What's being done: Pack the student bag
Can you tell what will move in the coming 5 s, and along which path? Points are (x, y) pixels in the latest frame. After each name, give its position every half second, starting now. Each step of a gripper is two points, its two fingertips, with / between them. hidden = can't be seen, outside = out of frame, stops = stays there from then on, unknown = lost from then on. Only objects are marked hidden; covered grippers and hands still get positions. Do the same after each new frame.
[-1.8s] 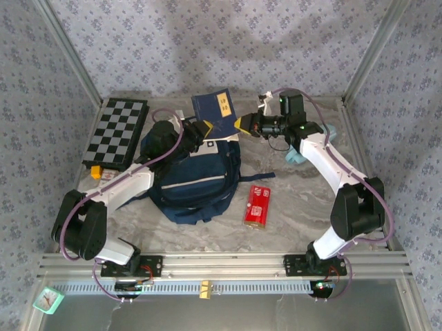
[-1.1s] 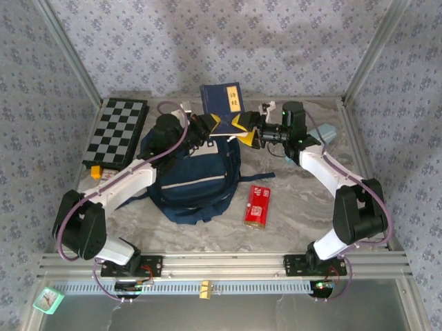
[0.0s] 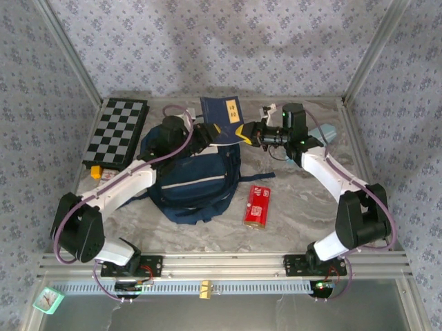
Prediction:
dark blue book with yellow label: (222, 121) (242, 133) (255, 155) (259, 156) (261, 154) (264, 156) (262, 159) (243, 159) (223, 159) (210, 159) (209, 159)
left gripper: (220, 130)/(216, 137) (212, 153)/(211, 161) (213, 184)/(207, 194) (221, 194)/(213, 202) (219, 196)/(213, 201) (217, 187)/(213, 190) (220, 169)/(217, 171) (220, 158)/(217, 160) (220, 147)/(217, 149) (220, 140)/(218, 142) (222, 142)/(217, 146)
right gripper: (235, 132)/(237, 134) (251, 140)/(253, 143) (261, 161)/(262, 163) (265, 162)/(266, 165) (268, 162)/(269, 164) (271, 163)/(272, 165) (269, 163)/(270, 166) (250, 162)/(251, 164) (231, 160)/(232, 163) (220, 159)/(221, 164) (230, 159)/(231, 166)

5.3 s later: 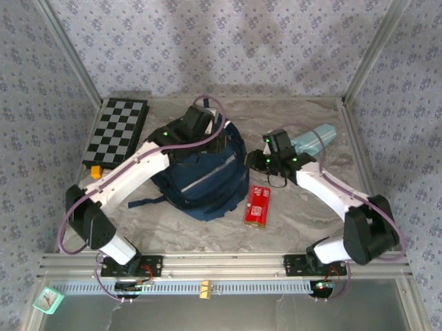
navy blue backpack: (200, 165) (198, 165) (196, 164) (197, 162) (198, 159) (201, 147) (204, 146) (207, 146) stops
left gripper: (224, 147)/(215, 152) (187, 161)/(182, 165) (158, 172)/(155, 176) (158, 171)/(155, 175) (161, 172)/(159, 175) (177, 176)/(174, 180) (186, 176)/(184, 180) (194, 176)/(191, 181) stops
right gripper: (245, 159)/(246, 165) (232, 173)/(232, 181) (222, 184)/(222, 192) (225, 182)/(226, 188) (230, 172)/(231, 178) (241, 137)/(242, 142) (220, 166)/(222, 174) (202, 188)/(206, 199) (201, 187)/(206, 196) stops

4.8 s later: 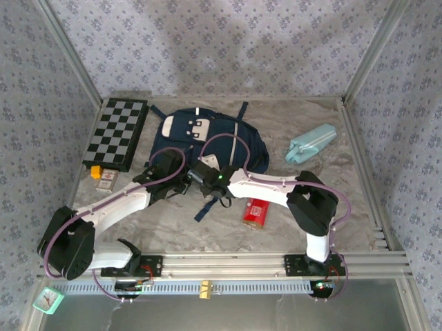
left gripper: (193, 175)/(190, 181) (194, 170)/(189, 182) (186, 168)/(182, 177) (180, 152)/(178, 156) (185, 154)/(176, 170) (201, 174)/(193, 191) (203, 176)/(198, 185) (190, 174)/(186, 181) (178, 172)/(175, 176) (176, 160)/(172, 168) (188, 158)/(179, 176)
right gripper: (200, 186)/(204, 194) (208, 189)/(212, 197) (236, 188)/(238, 194) (216, 194)/(220, 202) (212, 194)/(215, 201) (209, 194)/(212, 201) (211, 194)/(213, 201) (222, 192)/(224, 199) (233, 190)/(235, 197) (225, 193)/(227, 200) (216, 193)/(219, 201)

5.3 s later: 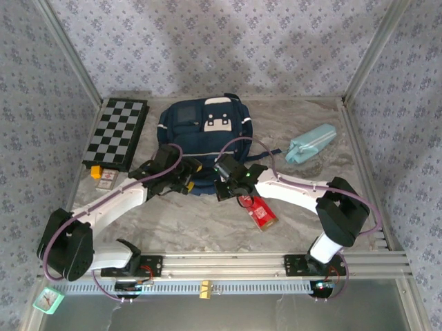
navy blue backpack: (205, 143) (204, 144) (202, 144) (201, 144) (195, 147) (195, 147) (193, 144) (193, 143) (193, 143) (190, 145) (189, 145)
left gripper: (202, 166)/(191, 188) (197, 168)/(189, 186) (193, 171)/(187, 183) (189, 173)/(184, 181) (173, 175)/(171, 180) (175, 174)/(171, 179) (177, 172)/(173, 177) (179, 170)/(176, 175) (178, 170)/(175, 174) (168, 169)/(165, 174) (163, 169)/(161, 173)
right gripper: (216, 193)/(219, 201) (218, 190)/(221, 197) (220, 188)/(222, 194) (222, 185)/(224, 191) (225, 180)/(227, 186) (199, 189)/(208, 198) (198, 180)/(206, 189) (206, 177)/(211, 185) (218, 177)/(222, 186) (231, 174)/(234, 181) (219, 175)/(225, 183)

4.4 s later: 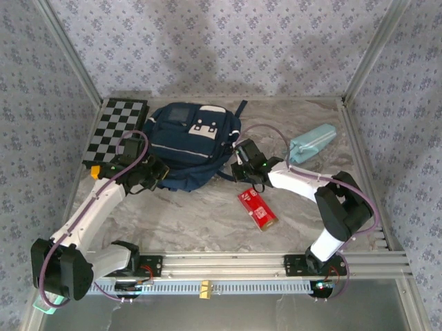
navy blue backpack: (191, 145) (189, 145) (188, 144) (186, 145) (185, 146) (185, 146) (185, 146) (185, 146) (187, 147) (185, 150) (184, 152)
left gripper: (168, 170)/(166, 174) (164, 169)/(161, 174) (162, 168)/(159, 173) (161, 170)/(158, 174) (160, 171)/(157, 175) (160, 171)/(157, 175) (160, 171)/(158, 175) (162, 171)/(159, 175) (162, 172)/(160, 176) (156, 169)/(153, 174) (168, 172)/(162, 182)
right gripper: (233, 174)/(235, 181) (222, 175)/(226, 182) (212, 171)/(217, 178) (221, 163)/(225, 170) (226, 161)/(230, 169) (220, 164)/(226, 173) (217, 165)/(224, 176) (224, 161)/(229, 171) (236, 163)/(241, 174) (243, 170)/(245, 179) (215, 138)/(218, 143)

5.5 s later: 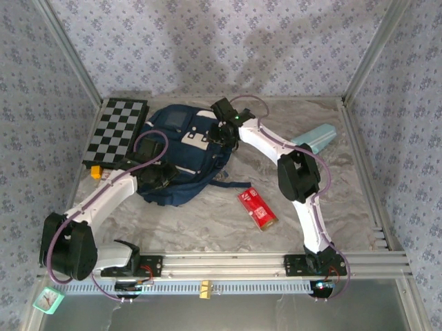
navy blue backpack: (184, 152) (184, 152) (184, 152) (191, 150) (204, 146) (209, 144) stops
left gripper: (178, 172)/(169, 183) (178, 172)/(170, 183) (179, 179)/(170, 190) (180, 182)/(173, 190) (178, 164)/(173, 170) (192, 156)/(187, 163) (220, 162)/(212, 171) (238, 162)/(230, 172) (240, 157)/(234, 166) (238, 158)/(231, 166) (235, 159)/(229, 166)
right gripper: (208, 137)/(213, 143) (203, 139)/(211, 145) (203, 138)/(211, 145) (212, 137)/(221, 145) (224, 136)/(233, 146) (231, 136)/(239, 147) (234, 136)/(241, 148) stops

